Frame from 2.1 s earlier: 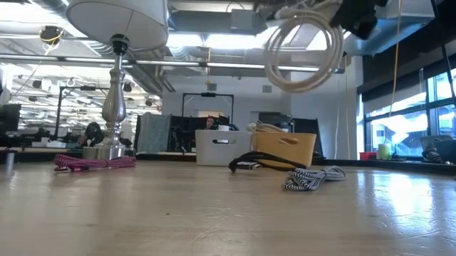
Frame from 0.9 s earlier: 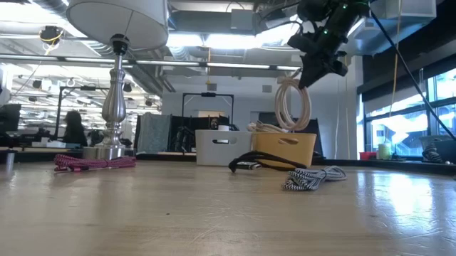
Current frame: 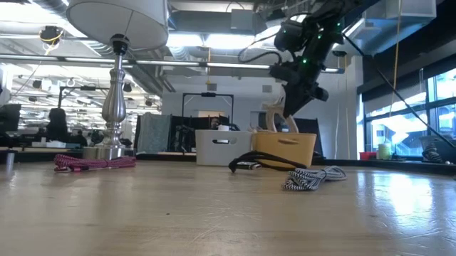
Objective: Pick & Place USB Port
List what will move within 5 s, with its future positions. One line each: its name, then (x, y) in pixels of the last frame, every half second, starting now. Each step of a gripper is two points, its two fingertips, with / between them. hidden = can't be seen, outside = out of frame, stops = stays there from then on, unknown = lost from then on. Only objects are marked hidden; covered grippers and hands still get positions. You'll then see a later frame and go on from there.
beige coiled cable: (280, 125) (276, 133) stops
black cable: (266, 162) (266, 162) (266, 162) (266, 162) (266, 162) (266, 162) (266, 162) (266, 162) (274, 155) (293, 136) (312, 118)
robot's right gripper: (285, 117)/(286, 118) (277, 119)/(282, 121) (271, 84)/(279, 90) outside outside outside (318, 30)/(315, 44) (276, 114)/(274, 116) (272, 153)/(271, 153) (270, 163)/(269, 163) (308, 116)/(308, 116)

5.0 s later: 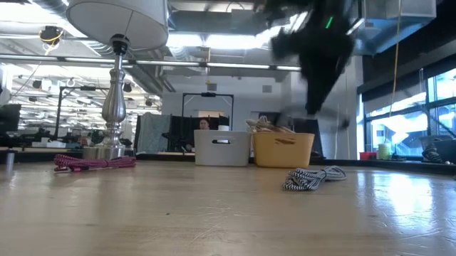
black cable: (312, 118) (298, 117) (284, 115) (273, 115) (274, 118) (275, 122) stops
robot's left gripper: outside outside outside outside outside outside outside outside outside (115, 41)/(127, 30) (91, 112)/(109, 116)
robot's right gripper: (308, 116)/(308, 116) (289, 52)/(289, 52) (275, 80)/(275, 80) (270, 112)/(270, 112) (275, 122)/(275, 122) (272, 123)/(274, 124) (272, 123)/(277, 127) (279, 81)/(283, 87) (331, 13)/(331, 29) (342, 11)/(339, 26) (344, 12)/(340, 26)

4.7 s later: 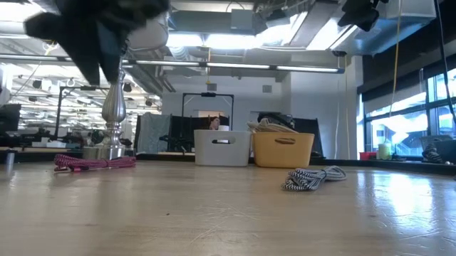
pink braided cable: (94, 164) (94, 164) (96, 154) (97, 144) (139, 102) (223, 37) (231, 66) (222, 84) (226, 102) (229, 100) (221, 112)
robot's left gripper: (96, 86)/(111, 83) (86, 120)/(106, 126) (77, 158)/(98, 165) (90, 171)/(94, 172) (133, 105)/(134, 104) (234, 45)/(234, 44) (234, 73)/(235, 72) (223, 91)/(224, 90) (231, 115)/(232, 115) (229, 105)/(229, 105) (224, 120)/(225, 120)
robot's right gripper: (343, 11)/(338, 25) (343, 11)/(339, 25) (341, 10)/(337, 24) (335, 5)/(332, 20) (333, 10)/(331, 23) (329, 6)/(328, 20) (328, 1)/(326, 16) outside/(322, 11) outside/(319, 15) stops

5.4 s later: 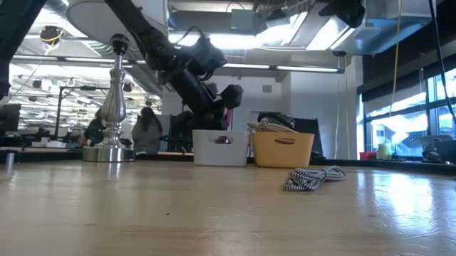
robot's left gripper: (226, 135)/(227, 134) (223, 137)/(224, 136) (222, 138)/(225, 137) (223, 134)/(232, 131) (257, 78)/(264, 72) outside outside outside outside outside outside
robot's right gripper: outside/(319, 15) outside/(319, 15) outside/(319, 15) outside/(319, 15) (324, 0)/(322, 16) (428, 4)/(424, 27) outside outside outside (412, 59)/(412, 60) outside

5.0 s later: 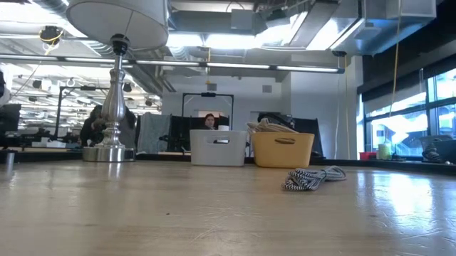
teal cable: hidden hidden hidden hidden hidden (311, 6) (286, 41) (254, 84) (222, 128) (219, 131) hidden
robot's left gripper: outside outside outside outside outside outside (262, 83)/(263, 83) (232, 103)/(233, 103) (226, 127)/(227, 127) (219, 131)/(220, 131) (220, 142)/(221, 142)

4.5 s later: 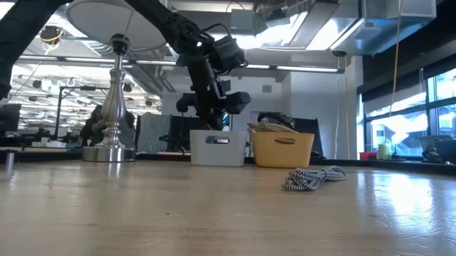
black-and-white braided cable: (313, 178) (313, 178) (313, 178) (313, 178) (313, 178) (313, 178) (313, 178) (313, 178) (308, 177) (309, 158) (316, 68)
robot's left gripper: (219, 131)/(220, 131) (220, 142)/(221, 142) (220, 139)/(229, 140) (262, 92)/(271, 90) outside outside outside outside outside outside outside
robot's right gripper: outside outside outside outside outside outside (384, 56)/(353, 71) (342, 146)/(316, 144) (327, 176)/(303, 171) (306, 172)/(305, 171) (316, 80)/(315, 80)

